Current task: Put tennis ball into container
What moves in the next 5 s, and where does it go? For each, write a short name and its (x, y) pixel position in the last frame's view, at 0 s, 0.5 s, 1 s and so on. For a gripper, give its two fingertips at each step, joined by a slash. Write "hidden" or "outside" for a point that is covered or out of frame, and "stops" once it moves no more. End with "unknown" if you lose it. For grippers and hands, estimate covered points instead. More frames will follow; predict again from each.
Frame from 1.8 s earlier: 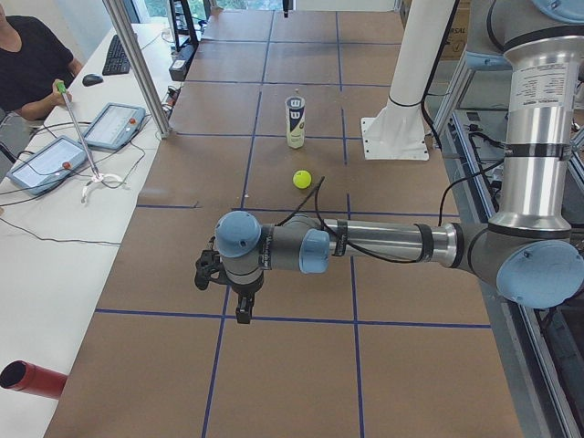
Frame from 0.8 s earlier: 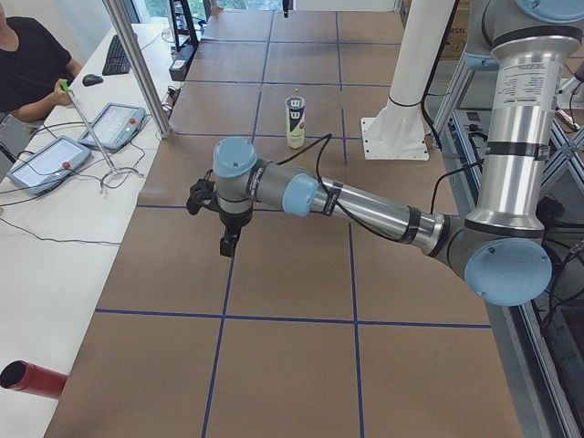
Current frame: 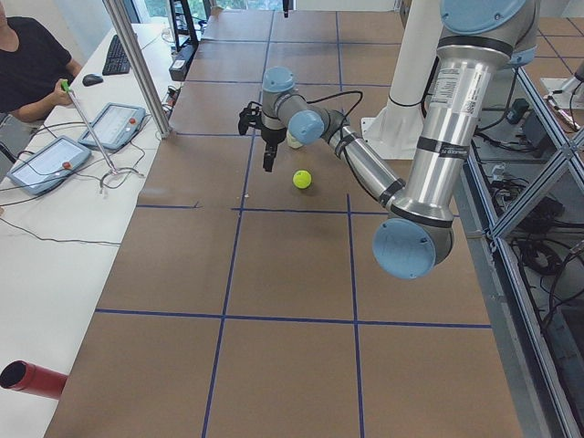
yellow tennis ball: (302, 180) (302, 180) (302, 180) (302, 180) (302, 180) (302, 180) (302, 179) (297, 163) (292, 147) (295, 107) (294, 88)
robot's left gripper: (268, 171)/(274, 151) (279, 172)/(282, 155) (288, 176)/(290, 159) (294, 180)/(296, 163) (298, 188)/(300, 171) (301, 189)/(302, 172) (302, 188)/(304, 171) (302, 182)/(303, 171) (293, 157)/(294, 145) (296, 116)/(297, 104) (294, 92)/(293, 81)

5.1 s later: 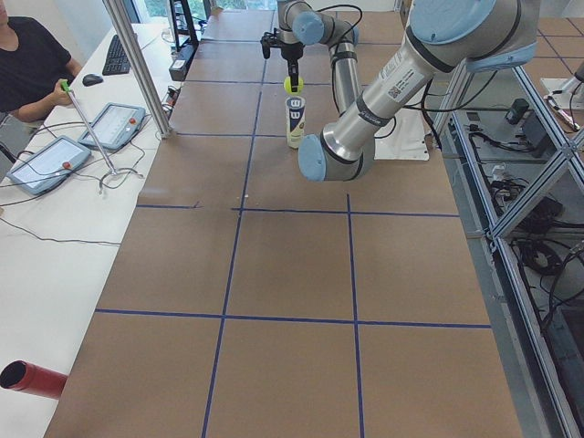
yellow tennis ball: (294, 85) (297, 90) (297, 96) (296, 103) stops
robot's left gripper: (295, 92)/(294, 82) (298, 96)/(297, 86) (299, 102)/(298, 91) (299, 103)/(297, 90) (299, 102)/(297, 88) (283, 112)/(287, 96) (239, 151)/(248, 132) (234, 239)/(245, 213) (244, 299)/(252, 268) (250, 318)/(257, 285) (251, 319)/(257, 286)

